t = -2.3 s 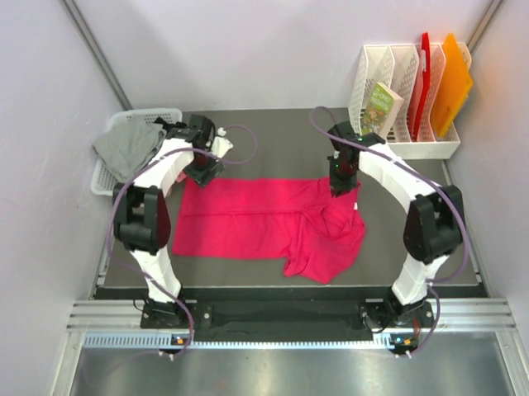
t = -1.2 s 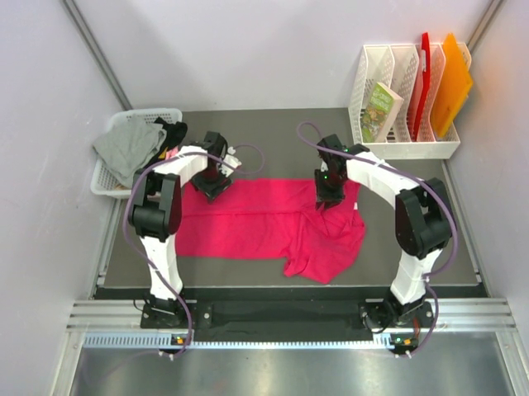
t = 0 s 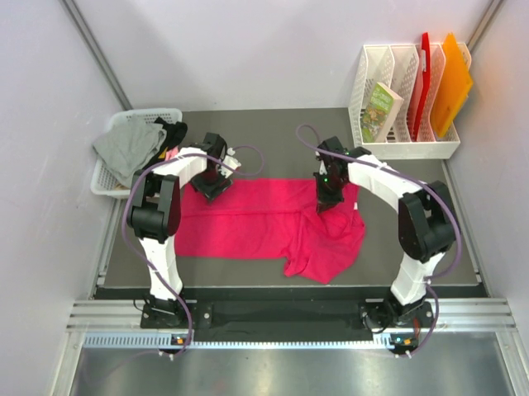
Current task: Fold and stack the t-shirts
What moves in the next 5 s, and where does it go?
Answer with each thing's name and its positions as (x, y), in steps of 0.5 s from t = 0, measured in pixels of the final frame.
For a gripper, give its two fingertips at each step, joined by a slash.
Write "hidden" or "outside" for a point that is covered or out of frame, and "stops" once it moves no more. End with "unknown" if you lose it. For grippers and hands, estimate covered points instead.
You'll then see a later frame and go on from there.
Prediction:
robot's left gripper: (197, 192)/(209, 203) (197, 192)/(209, 203) (197, 191)/(208, 203) (195, 191)/(206, 202) (184, 191)/(196, 202) (185, 186)/(197, 196) (186, 184)/(197, 194) stops
robot's right gripper: (318, 212)/(318, 212) (310, 243)/(319, 242) (332, 184)/(337, 185) (339, 196)/(342, 197) (353, 199)/(356, 200) (352, 178)/(356, 179) (348, 184)/(352, 185) (359, 190)/(361, 191) (356, 183)/(358, 184) (344, 165)/(346, 166) (330, 159)/(335, 159)

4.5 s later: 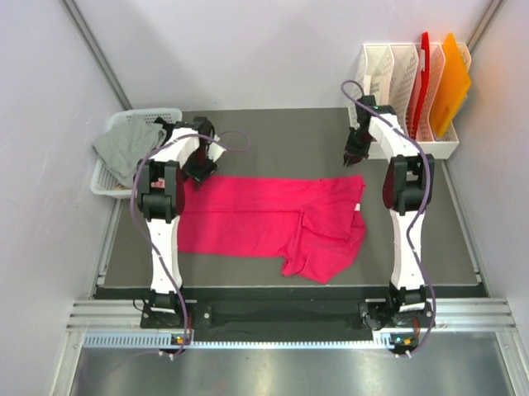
red t-shirt: (277, 222) (277, 222) (277, 222) (277, 222) (277, 221) (277, 207) (274, 197) stops
robot's left gripper: (185, 182)/(196, 191) (185, 183)/(196, 191) (185, 185)/(197, 193) (201, 193)/(211, 201) (200, 193)/(211, 201) (198, 187)/(208, 195) (194, 180)/(207, 189) (174, 233)/(188, 245) (176, 225)/(189, 235) (169, 223)/(180, 231) (167, 219)/(179, 229)
robot's right gripper: (344, 165)/(346, 166) (330, 159)/(335, 159) (343, 206)/(348, 206) (342, 206)/(346, 206) (341, 207)/(344, 207) (336, 180)/(339, 180) (336, 174)/(348, 175) (332, 238)/(344, 235) (328, 239)/(339, 237) (321, 243)/(332, 241) (321, 252)/(331, 250)

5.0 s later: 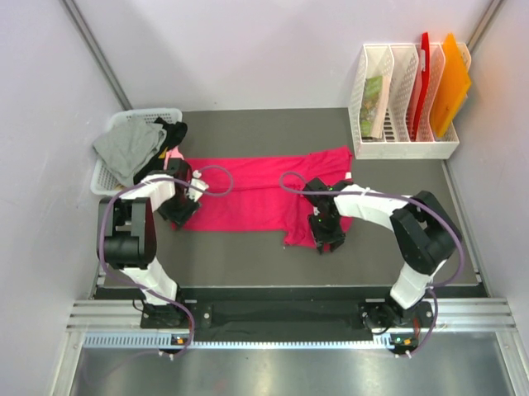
red t-shirt: (270, 197) (270, 197) (270, 197) (270, 197) (270, 197) (271, 198) (272, 202) (273, 217) (273, 213) (274, 209) (274, 208)
robot's left gripper: (167, 219)/(179, 229) (176, 226)/(176, 226) (176, 221)/(176, 221) (177, 222)/(177, 222) (177, 223)/(177, 223) (176, 223)/(176, 223) (172, 224)/(172, 224) (168, 243)/(168, 243) (177, 223)/(177, 223) (175, 218)/(175, 218) (169, 222)/(169, 222)
robot's right gripper: (321, 252)/(330, 250) (329, 250)/(329, 250) (331, 242)/(332, 242) (323, 245)/(333, 242) (319, 245)/(325, 244) (326, 248)/(326, 248) (336, 251)/(336, 251) (350, 260)/(350, 260) (335, 214)/(335, 214) (337, 203)/(337, 203) (346, 218)/(346, 218)

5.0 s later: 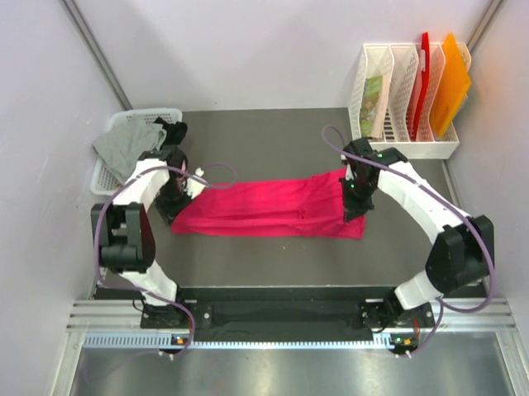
robot's left gripper: (169, 225)/(169, 225) (169, 258)/(169, 258) (177, 237)/(177, 237) (163, 217)/(179, 230) (171, 207)/(190, 223) (182, 233)/(200, 247) (185, 238)/(202, 252) (180, 239)/(197, 254) (170, 236)/(188, 250) (167, 237)/(184, 252) (166, 238)/(183, 253)
robot's right gripper: (346, 220)/(346, 220) (353, 237)/(353, 237) (346, 209)/(346, 209) (339, 201)/(339, 201) (336, 193)/(336, 193) (339, 199)/(339, 199) (338, 183)/(352, 184) (334, 208)/(346, 209) (321, 219)/(330, 220) (324, 220)/(325, 220) (316, 177)/(318, 177)

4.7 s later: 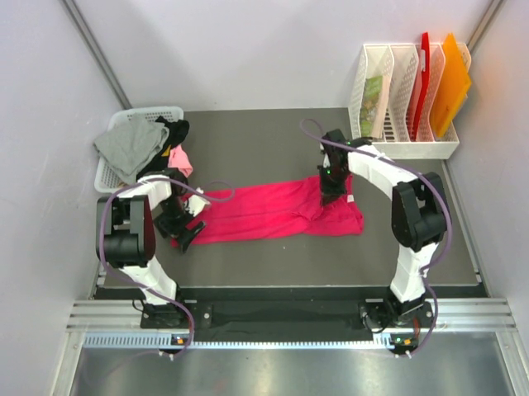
robot's left gripper: (166, 238)/(184, 252) (166, 238)/(183, 253) (166, 238)/(183, 252) (165, 209)/(184, 223) (188, 214)/(203, 230) (184, 220)/(199, 236) (184, 218)/(200, 234) (192, 206)/(207, 223) (184, 210)/(200, 228) (184, 225)/(198, 245) (190, 240)/(203, 259)
robot's right gripper: (323, 205)/(323, 205) (304, 180)/(326, 182) (319, 177)/(340, 178) (333, 225)/(351, 226) (337, 228)/(352, 229) (353, 228)/(368, 230) (337, 194)/(353, 196) (332, 211)/(347, 212) (330, 214)/(344, 216) (323, 198)/(336, 199) (311, 170)/(321, 172)

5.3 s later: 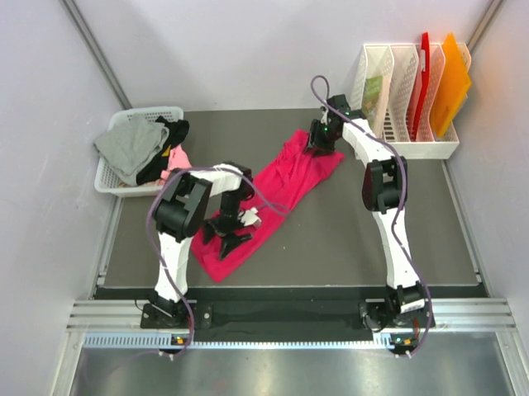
red t-shirt: (265, 203) (274, 198) (282, 194) (281, 194) (280, 196) stops
robot's left gripper: (207, 245)/(221, 260) (244, 242)/(261, 249) (254, 216)/(268, 226) (226, 230)/(243, 239) (236, 232)/(252, 241) (227, 248)/(243, 255) (218, 246)/(234, 254) (245, 202)/(259, 211) (257, 216)/(273, 221) (260, 212)/(277, 215) (224, 179)/(241, 188)
robot's right gripper: (304, 153)/(313, 156) (306, 137)/(313, 139) (311, 130)/(319, 132) (303, 134)/(311, 135) (297, 149)/(304, 150) (293, 150)/(300, 150) (297, 155)/(303, 157) (296, 144)/(301, 146) (300, 143)/(304, 145) (306, 136)/(310, 137) (284, 130)/(300, 129)

